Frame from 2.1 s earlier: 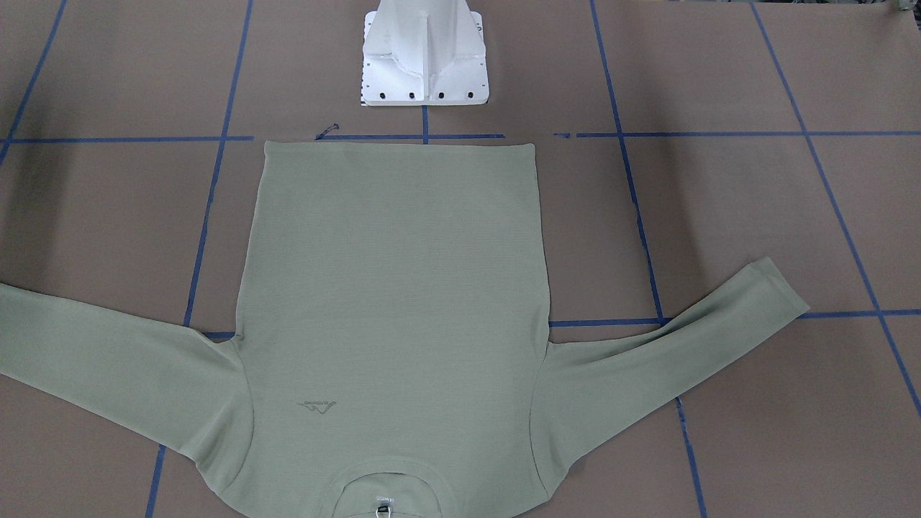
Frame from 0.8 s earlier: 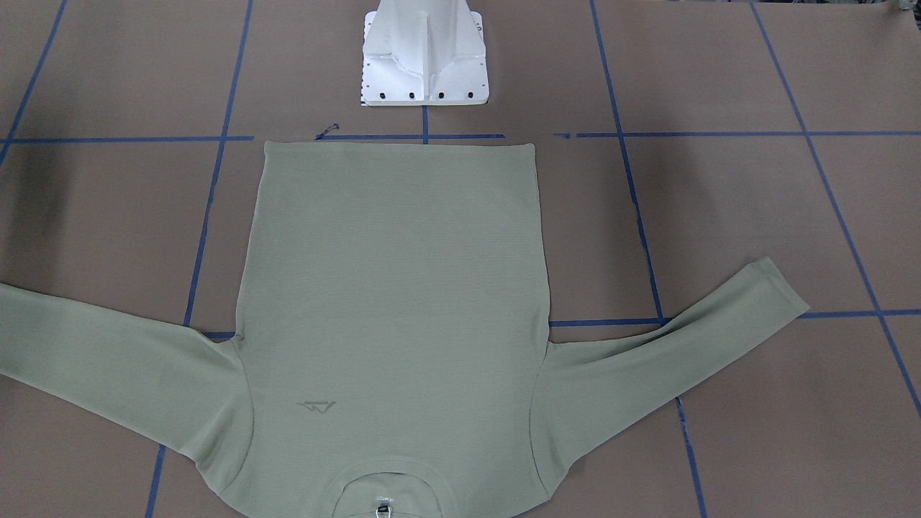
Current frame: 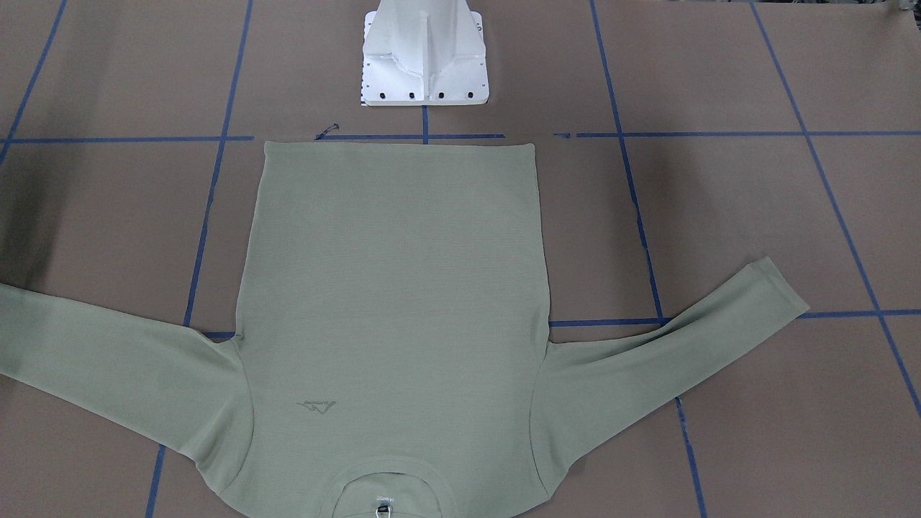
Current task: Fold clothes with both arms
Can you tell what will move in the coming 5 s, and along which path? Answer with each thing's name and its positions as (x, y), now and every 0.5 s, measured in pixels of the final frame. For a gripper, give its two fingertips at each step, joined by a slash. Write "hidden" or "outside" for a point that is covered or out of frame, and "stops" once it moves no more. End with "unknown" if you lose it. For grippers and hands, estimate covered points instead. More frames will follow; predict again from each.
green long-sleeved shirt: (390, 342) (390, 342) (390, 342) (390, 342) (390, 342) (390, 342) (390, 342) (394, 342) (405, 342) (417, 342) (426, 342)
robot's right gripper: outside outside outside outside outside outside outside outside (128, 371)/(126, 372) (335, 357)/(333, 357) (468, 311)/(466, 312)

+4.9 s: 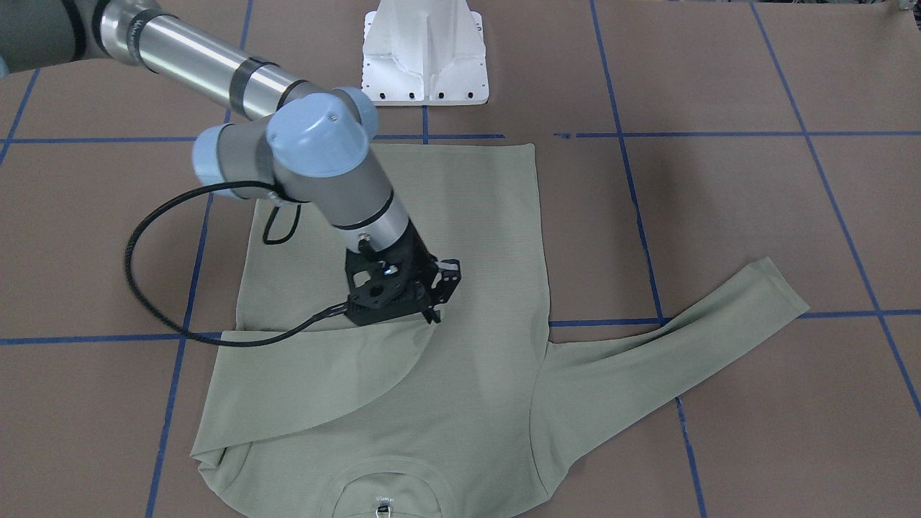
robot's left gripper: outside outside outside outside/(915, 232) (897, 258)/(847, 253) (815, 260)/(774, 267) (800, 273)/(762, 283) (802, 277)/(762, 286) (801, 280)/(763, 288) (793, 279)/(756, 286) (783, 282)/(758, 287)
robot's right gripper: (455, 315)/(452, 315) (491, 314)/(489, 314) (549, 308)/(523, 313) (547, 307)/(491, 311) (425, 299)/(366, 295) (252, 307)/(189, 310) (150, 304)/(85, 313) (140, 304)/(75, 313) stops

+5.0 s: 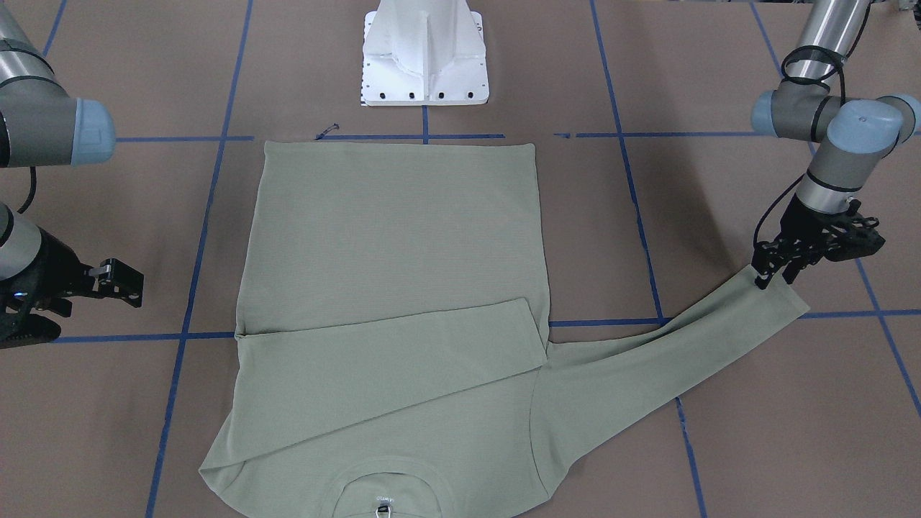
green long-sleeved shirt: (426, 342) (423, 342) (420, 342) (415, 342) (405, 341) (396, 340) stops
robot's left gripper: (783, 282)/(758, 287) (769, 286)/(765, 286) (752, 285)/(751, 285) (685, 314)/(683, 314) (546, 335)/(544, 335) (335, 282)/(332, 282) (284, 267)/(282, 266) (246, 239)/(227, 239) (286, 242)/(226, 234) (368, 263)/(310, 256) (486, 241)/(431, 230)
robot's right gripper: (138, 302)/(73, 310) (138, 302)/(73, 311) (125, 297)/(60, 304) (82, 270)/(17, 274) (43, 249)/outside (23, 246)/outside (21, 247)/outside (20, 250)/outside (24, 251)/outside (94, 240)/(39, 238) (196, 197)/(146, 192)

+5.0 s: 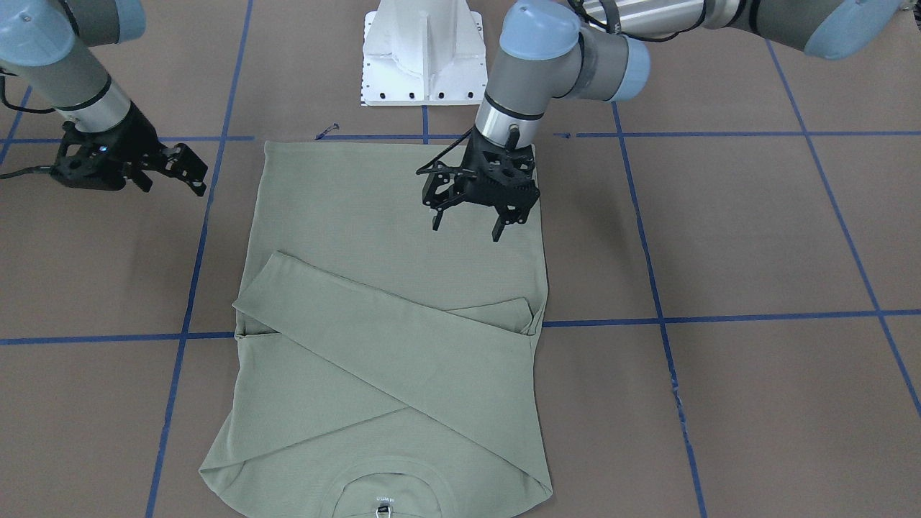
robot's left gripper: (490, 240)/(435, 229) (552, 211)/(500, 197) (557, 205)/(504, 190) (556, 204)/(504, 189) (556, 204)/(504, 189) (556, 203)/(504, 188) (557, 203)/(505, 188) (547, 189)/(498, 180) (532, 150)/(489, 149) (536, 145)/(494, 148) (540, 150)/(501, 154)
robot's right gripper: (200, 194)/(150, 190) (271, 156)/(225, 152) (285, 145)/(241, 142) (287, 147)/(244, 144) (286, 148)/(250, 145) (279, 149)/(259, 148) (271, 148)/(269, 148) (277, 141)/(275, 141) stops

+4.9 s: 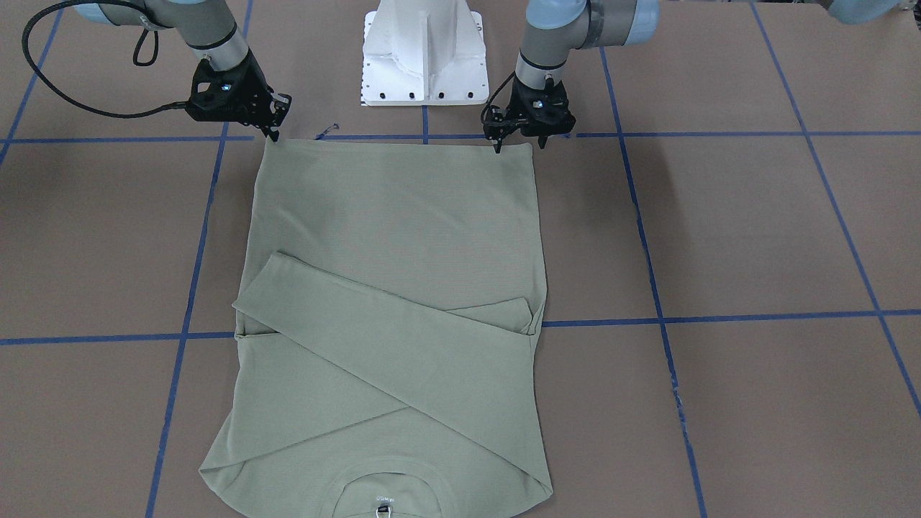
green long-sleeved shirt: (390, 340) (390, 340) (390, 340) (390, 340) (397, 317) (405, 281) (413, 243) (415, 257) (416, 280) (417, 303) (418, 309)
robot's left gripper: (540, 149)/(500, 153) (541, 154)/(505, 158) (536, 157)/(515, 160) (526, 155)/(525, 155) (531, 119)/(529, 119) (534, 57)/(532, 57) (536, 53)/(535, 53) (551, 127)/(550, 127) (584, 220)/(583, 220) (585, 290)/(583, 291) (593, 334)/(591, 334)
robot's right gripper: (276, 140)/(274, 140) (275, 140)/(274, 140) (275, 140)/(274, 140) (274, 140)/(273, 140) (276, 123)/(275, 123) (282, 54)/(280, 54) (279, 54)/(278, 54) (264, 141)/(263, 141) (274, 239)/(272, 239) (261, 317)/(259, 316) (258, 351)/(257, 351)

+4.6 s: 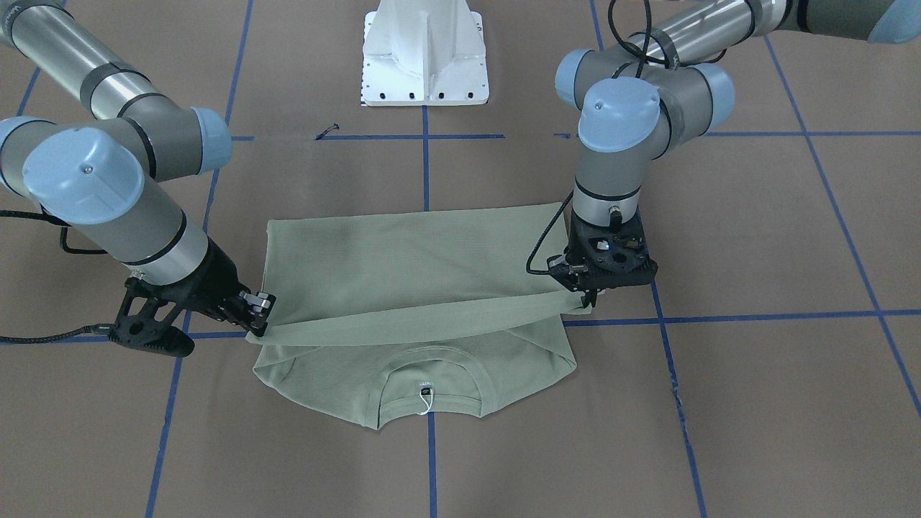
green long-sleeved shirt: (417, 308) (418, 310) (419, 312) (419, 312) (419, 312) (419, 312) (419, 312) (419, 312) (413, 305) (400, 288) (357, 228)
robot's left gripper: (587, 301)/(586, 301) (594, 339)/(593, 339) (591, 349)/(590, 349) (586, 349)/(583, 349) (609, 343)/(561, 346) (611, 329)/(553, 331) (615, 317)/(557, 319) (614, 316)/(556, 319) (614, 317)/(556, 319) (614, 315)/(555, 317) (616, 302)/(558, 304)
robot's right gripper: (262, 329)/(260, 329) (258, 354)/(256, 354) (259, 359)/(257, 358) (260, 357)/(256, 357) (278, 353)/(238, 345) (307, 270)/(258, 265) (299, 242)/(252, 237) (292, 241)/(256, 236) (280, 235)/(279, 235) (283, 196)/(282, 196) (271, 100)/(270, 100)

